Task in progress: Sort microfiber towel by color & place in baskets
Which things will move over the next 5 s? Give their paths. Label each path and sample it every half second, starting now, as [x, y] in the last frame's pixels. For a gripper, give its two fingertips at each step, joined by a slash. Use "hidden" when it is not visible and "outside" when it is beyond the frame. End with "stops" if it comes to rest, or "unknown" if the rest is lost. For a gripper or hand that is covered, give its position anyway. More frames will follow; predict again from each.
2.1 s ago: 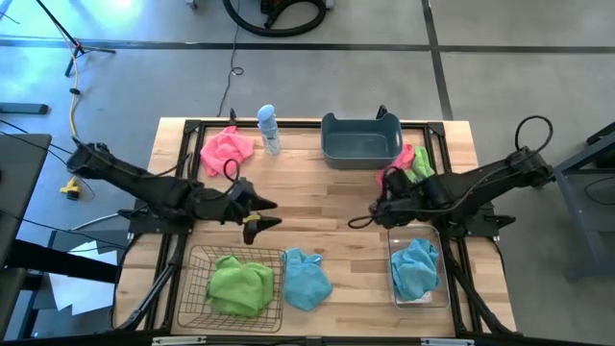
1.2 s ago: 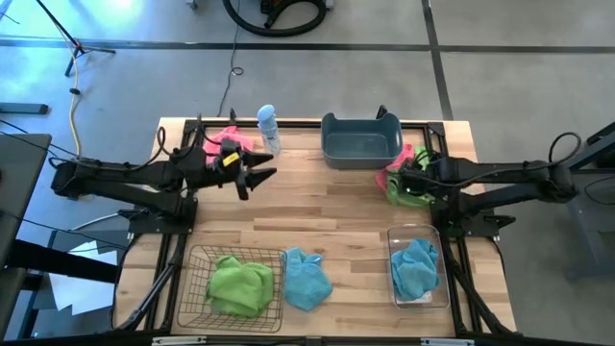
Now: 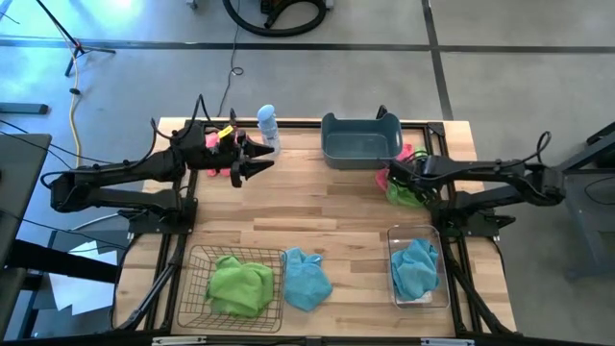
green microfiber towel: [409, 179] [409, 178] [405, 172] [400, 159] [381, 151] [315, 203] [270, 249] [265, 262] [260, 275] [256, 288] [256, 289]
robot's left gripper: [274, 151]/[274, 162] [274, 150]/[274, 161] [274, 150]/[274, 161] [275, 154]/[272, 166] [275, 158]/[271, 166] [272, 158]/[265, 170] [271, 156]/[267, 173] [271, 156]/[267, 173] [271, 155]/[267, 172] [271, 152]/[268, 168] [271, 151]/[268, 167]
robot's right gripper: [408, 180]/[415, 191] [409, 184]/[412, 188] [411, 165]/[411, 165] [414, 122]/[414, 122] [384, 136]/[384, 136] [327, 188]/[327, 188] [275, 239]/[275, 239] [237, 288]/[237, 288] [235, 283]/[235, 283] [249, 272]/[249, 272] [251, 276]/[251, 276]

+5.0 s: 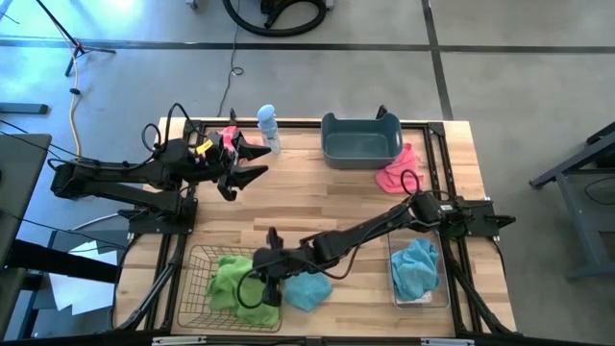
robot's left gripper: [271, 151]/[268, 167] [271, 150]/[268, 166] [271, 150]/[268, 166] [271, 150]/[268, 166] [268, 158]/[263, 172] [254, 190]/[247, 201] [255, 192]/[249, 204] [268, 171]/[268, 185] [287, 148]/[289, 157] [284, 134]/[284, 143] [284, 137]/[284, 146]
robot's right gripper: [251, 276]/[251, 276] [253, 283]/[253, 283] [253, 286]/[253, 279] [260, 287]/[259, 268] [262, 294]/[260, 275] [295, 272]/[295, 252] [345, 213]/[356, 199] [396, 191]/[412, 191] [395, 186]/[409, 185] [397, 178]/[411, 177] [399, 177]/[413, 175]

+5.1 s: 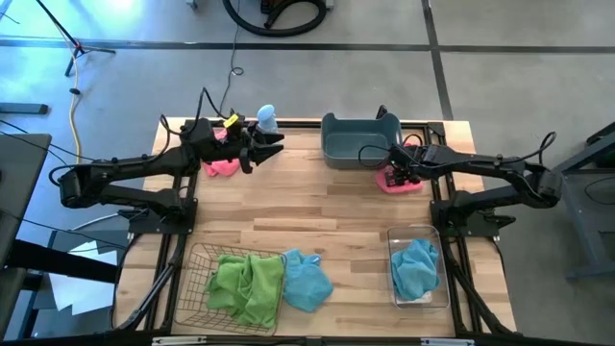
pink microfiber towel: [400, 170] [400, 170] [401, 172] [401, 173] [402, 176] [400, 183] [392, 192] [380, 202] [369, 209] [361, 212] [359, 216]
robot's left gripper: [284, 138]/[283, 146] [284, 137]/[283, 146] [284, 137]/[283, 145] [284, 136]/[283, 145] [282, 124]/[280, 135] [281, 122]/[279, 133] [279, 118]/[278, 129] stops
robot's right gripper: [399, 177]/[413, 175] [395, 176]/[409, 174] [392, 177]/[405, 174] [390, 181]/[402, 177] [394, 183]/[398, 182] [393, 187]/[393, 187] [395, 181]/[395, 181] [388, 201]/[388, 201] [358, 214]/[358, 214] [362, 210]/[364, 208] [359, 222]/[366, 208]

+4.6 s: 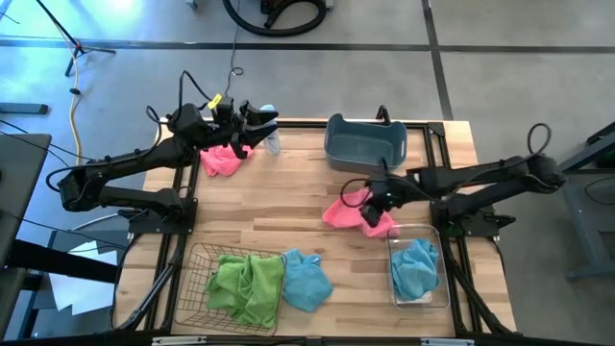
pink microfiber towel: [359, 212] [359, 216] [349, 199] [337, 176] [342, 134] [354, 125] [363, 132] [364, 144] [363, 149] stops
robot's left gripper: [278, 115]/[277, 125] [278, 114]/[277, 125] [273, 113]/[272, 125] [253, 111]/[253, 125] [249, 104]/[249, 118] [246, 100]/[246, 114] [250, 100]/[251, 114] [252, 102]/[252, 114] [253, 102]/[252, 115] stops
robot's right gripper: [360, 210]/[363, 206] [359, 222]/[367, 207] [360, 221]/[366, 211] [357, 210]/[357, 210] [344, 126]/[344, 126] [362, 120]/[362, 120] [368, 123]/[368, 123] [364, 137]/[364, 137] [362, 146]/[363, 146] [356, 146]/[366, 147] [357, 133]/[370, 134]

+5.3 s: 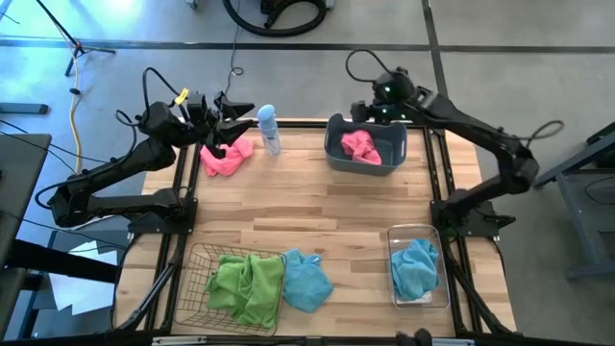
pink microfiber towel: [226, 152] [226, 152] [226, 152] [226, 152] [226, 152] [226, 153] [238, 162] [253, 173] [272, 174] [306, 133] [336, 127]
robot's left gripper: [254, 106]/[253, 120] [258, 112]/[257, 125] [236, 142]/[245, 149] [216, 152]/[228, 159] [222, 150]/[234, 156] [221, 154]/[233, 159] [225, 169]/[226, 169] [243, 189]/[243, 189] [267, 164]/[267, 164] [297, 125]/[297, 125] [326, 124]/[326, 124]
robot's right gripper: [350, 112]/[363, 111] [351, 136]/[363, 127] [360, 147]/[373, 137] [359, 144]/[371, 135] [358, 145]/[371, 136] [358, 145]/[371, 136] [358, 145]/[371, 136] [357, 147]/[370, 138] [354, 142]/[366, 133] [362, 126]/[375, 117] [377, 119]/[389, 109]

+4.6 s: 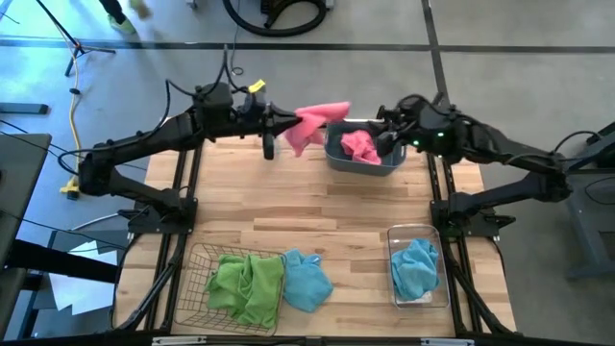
pink microfiber towel: [313, 125] [342, 128] [353, 131] [353, 135] [352, 140] stops
robot's left gripper: [301, 120]/[301, 120] [334, 123]/[334, 123] [354, 118]/[354, 118] [366, 120]/[366, 120] [347, 132]/[347, 132] [342, 136]/[342, 136] [345, 136]/[348, 140] [345, 135]/[352, 143] [329, 95]/[335, 104] [285, 101]/[285, 102] [260, 129]/[260, 129]
robot's right gripper: [367, 123]/[379, 114] [378, 119]/[389, 109] [378, 119]/[390, 109] [378, 120]/[390, 111] [378, 120]/[390, 111] [369, 123]/[381, 114] [369, 123]/[382, 113] [370, 121]/[383, 111] [375, 106]/[389, 102] [361, 113]/[374, 107] [356, 118]/[367, 110]

